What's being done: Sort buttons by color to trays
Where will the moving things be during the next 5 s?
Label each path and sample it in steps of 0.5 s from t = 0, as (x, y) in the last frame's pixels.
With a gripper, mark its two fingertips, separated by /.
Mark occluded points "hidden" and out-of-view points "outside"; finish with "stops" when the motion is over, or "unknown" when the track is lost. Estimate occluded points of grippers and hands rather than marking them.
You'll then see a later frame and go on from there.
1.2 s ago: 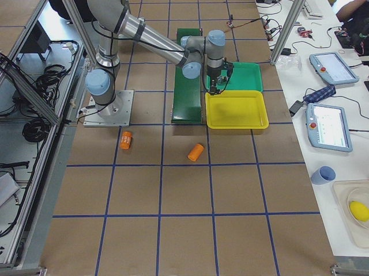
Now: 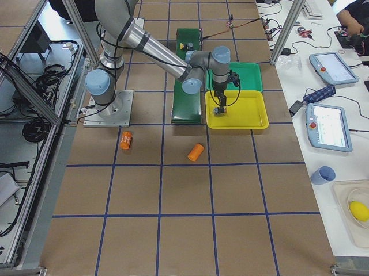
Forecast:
green push button: hidden (189, 68) (189, 71) (188, 73) (188, 76) (192, 76) (203, 73) (215, 70) (222, 80) (222, 82) (222, 83)
yellow push button: (186, 46) hidden hidden hidden hidden hidden hidden (186, 61) (186, 64) (186, 66) (186, 68)
robot's right gripper: (217, 97)/(222, 108) (208, 75)/(212, 87) (193, 60)/(195, 72) (189, 63)/(190, 75) (187, 68)/(188, 79) (185, 74)/(185, 81) (194, 72)/(194, 76) (212, 72)/(213, 75) (221, 78)/(222, 82) (221, 75)/(222, 83) (203, 66)/(204, 77)

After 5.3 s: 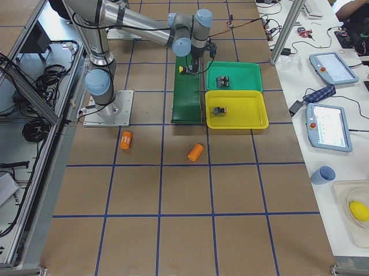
yellow push button: (186, 70) (186, 72) (186, 75) (197, 75) (208, 76) (218, 89) (224, 101) stops
robot's right gripper: (193, 65)/(193, 76) (187, 64)/(187, 75) (188, 69)/(189, 80) (189, 76)/(189, 81) (206, 73)/(207, 77) (224, 87)/(225, 92) (226, 94)/(228, 102) (217, 73)/(219, 84) (192, 43)/(192, 53) (176, 39)/(175, 49) (176, 42)/(175, 53)

